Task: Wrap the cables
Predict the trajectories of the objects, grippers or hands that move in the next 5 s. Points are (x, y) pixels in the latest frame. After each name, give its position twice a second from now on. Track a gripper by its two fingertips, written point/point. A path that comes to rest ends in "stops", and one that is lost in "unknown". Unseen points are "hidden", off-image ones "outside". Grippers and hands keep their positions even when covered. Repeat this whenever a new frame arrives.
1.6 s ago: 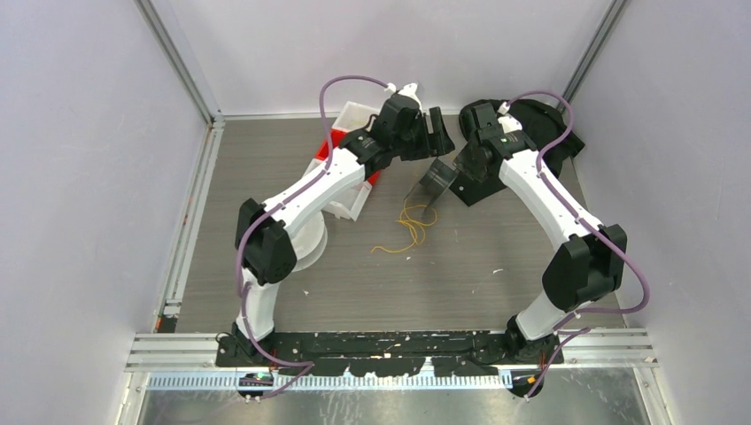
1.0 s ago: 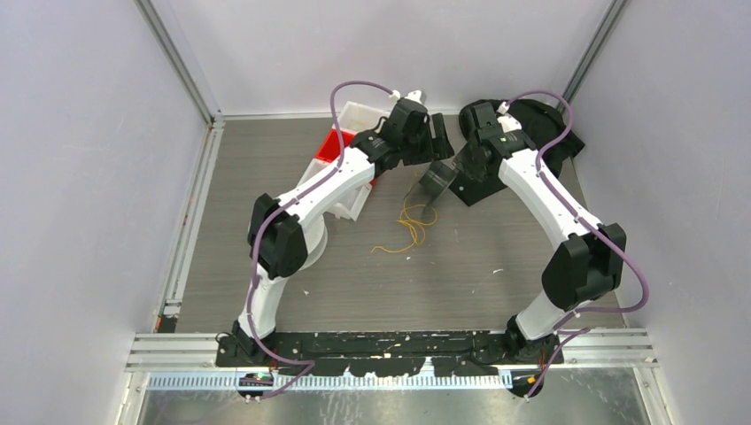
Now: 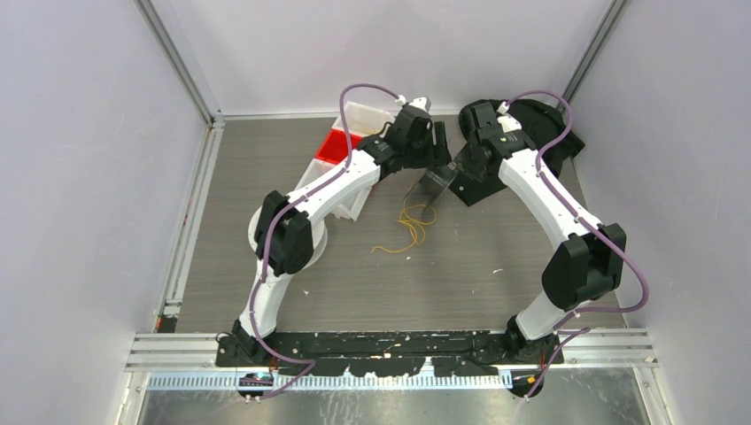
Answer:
dark grey spool: (437, 180) (436, 180) (435, 180) (433, 180) (432, 181) (432, 186) (433, 193) (429, 204) (405, 226) (381, 249) (369, 258)
robot's left gripper: (427, 161)/(450, 158) (428, 161)/(447, 161) (430, 160)/(443, 160) (430, 158)/(439, 159) (428, 159)/(435, 161) (428, 160)/(439, 163) (429, 165)/(430, 165) (423, 173)/(424, 174) (384, 205)/(385, 205) (367, 232)/(367, 233) (370, 219)/(370, 220)
robot's right gripper: (461, 170)/(461, 170) (460, 170)/(461, 170) (459, 169)/(459, 169) (458, 169)/(458, 169) (456, 169)/(457, 169) (457, 170)/(458, 171) (456, 170)/(456, 170) (451, 151)/(469, 164) (463, 148)/(486, 154) (404, 215)/(420, 207) (375, 234)/(388, 222)

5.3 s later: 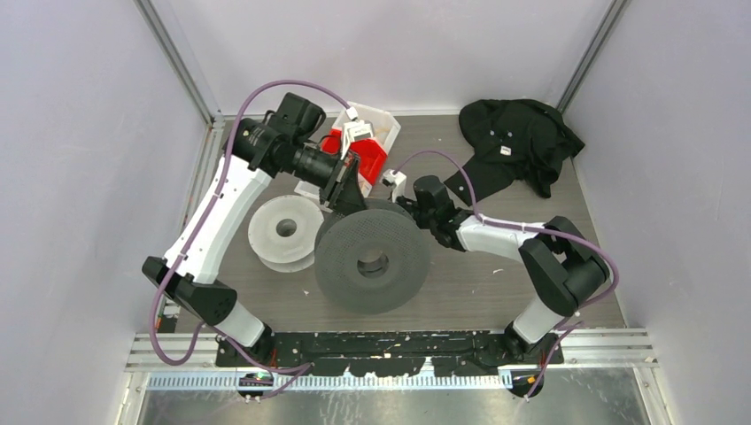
dark grey spool: (371, 256) (371, 254) (371, 252) (371, 251) (371, 251) (369, 254) (364, 246) (365, 216) (369, 173) (366, 144) (360, 142)
thin yellow cable: hidden hidden hidden hidden hidden (426, 194) (444, 196) (448, 199) (426, 188) (401, 191) (389, 216)
robot's left gripper: (371, 217)/(371, 217) (370, 214)/(371, 214) (371, 213)/(371, 214) (371, 211)/(371, 212) (371, 211)/(371, 212) (369, 217)/(370, 218) (363, 211)/(364, 212) (354, 184)/(355, 185) (353, 142)/(354, 142) (336, 128)/(337, 127) (337, 126)/(339, 125)
robot's right gripper: (364, 237)/(374, 226) (390, 216)/(399, 210) (392, 241)/(404, 227) (377, 252)/(387, 237) (375, 250)/(376, 247) (427, 182)/(428, 182) (477, 169)/(477, 169) (495, 199)/(495, 199) (454, 221)/(455, 221) (407, 229)/(408, 229) (354, 219)/(354, 218)

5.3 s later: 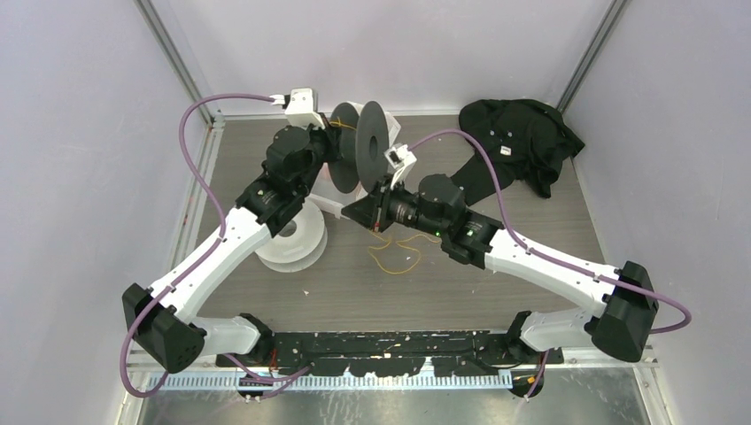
dark grey spool: (358, 147) (355, 147) (356, 151) (363, 169) (361, 177) (360, 164) (360, 146) (360, 141) (358, 134) (341, 122) (337, 124)
thin yellow cable: (388, 229) (384, 223) (382, 212) (389, 189) (404, 203) (391, 197) (372, 186) (373, 188) (378, 188) (365, 202) (369, 215)
robot's left gripper: (335, 126)/(336, 126) (333, 125)/(335, 125) (336, 126)/(337, 126) (348, 141)/(350, 142) (348, 151)/(350, 151) (344, 130)/(345, 131) (338, 114)/(339, 114) (340, 113)/(341, 113) (334, 105)/(335, 105) (318, 108)/(320, 108) (312, 106)/(314, 105)
robot's right gripper: (343, 210)/(345, 209) (332, 204)/(334, 203) (353, 176)/(352, 174) (384, 125)/(386, 124) (408, 132)/(411, 133) (405, 158)/(411, 160) (388, 219)/(400, 216) (366, 238)/(381, 230) (366, 231)/(366, 231) (366, 255)/(366, 255) (377, 268)/(377, 268)

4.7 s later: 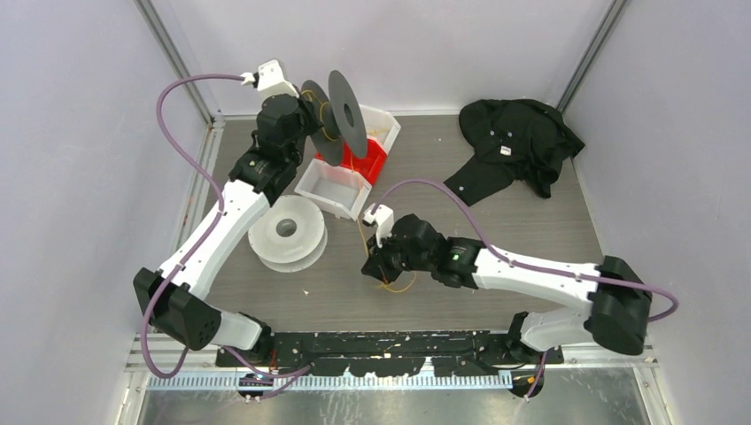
dark grey spool: (333, 119) (340, 128) (353, 167) (363, 205) (364, 182) (367, 163) (368, 149) stops
thin yellow cable: (361, 215) (374, 215) (384, 194) (397, 174) (358, 176) (356, 171) (366, 159) (373, 139) (365, 145) (364, 149) (361, 150)
robot's left gripper: (309, 103)/(310, 103) (317, 107)/(319, 107) (355, 145)/(356, 146) (362, 172)/(363, 173) (357, 143)/(358, 144) (354, 127)/(356, 128) (352, 114)/(353, 114) (351, 108)/(352, 109) stops
robot's right gripper: (364, 269)/(365, 269) (378, 266)/(378, 266) (382, 188)/(382, 187) (412, 162)/(412, 161) (405, 211)/(417, 204) (408, 207)/(423, 201) (392, 216)/(406, 213) (385, 219)/(400, 215) (386, 219)/(401, 215) (389, 220)/(409, 213) (384, 225)/(404, 218)

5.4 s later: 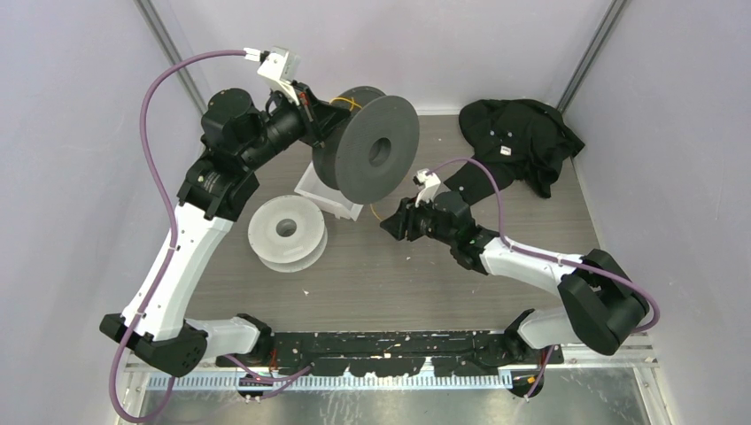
dark grey spool: (366, 144) (367, 144) (367, 142) (367, 156) (370, 187) (375, 201) (385, 186) (378, 173) (361, 167) (355, 168) (357, 173)
thin yellow cable: (358, 149) (359, 151) (361, 166) (365, 180) (371, 175) (375, 177) (373, 168) (361, 165) (349, 169) (350, 174) (353, 178)
robot's left gripper: (346, 108)/(348, 108) (348, 109)/(349, 109) (343, 95)/(345, 95) (353, 129)/(355, 129) (363, 162)/(364, 162) (372, 171)/(373, 172) (371, 147)/(372, 148) (353, 138)/(354, 138) (327, 154)/(328, 153) (321, 155)/(322, 154) (328, 158)/(330, 157)
robot's right gripper: (381, 224)/(391, 220) (376, 225)/(387, 220) (377, 247)/(377, 247) (357, 244)/(357, 244) (393, 159)/(393, 159) (419, 187)/(419, 187) (410, 207)/(410, 207) (403, 204)/(404, 204) (383, 209)/(383, 209) (362, 205)/(363, 205) (359, 200)/(359, 200)

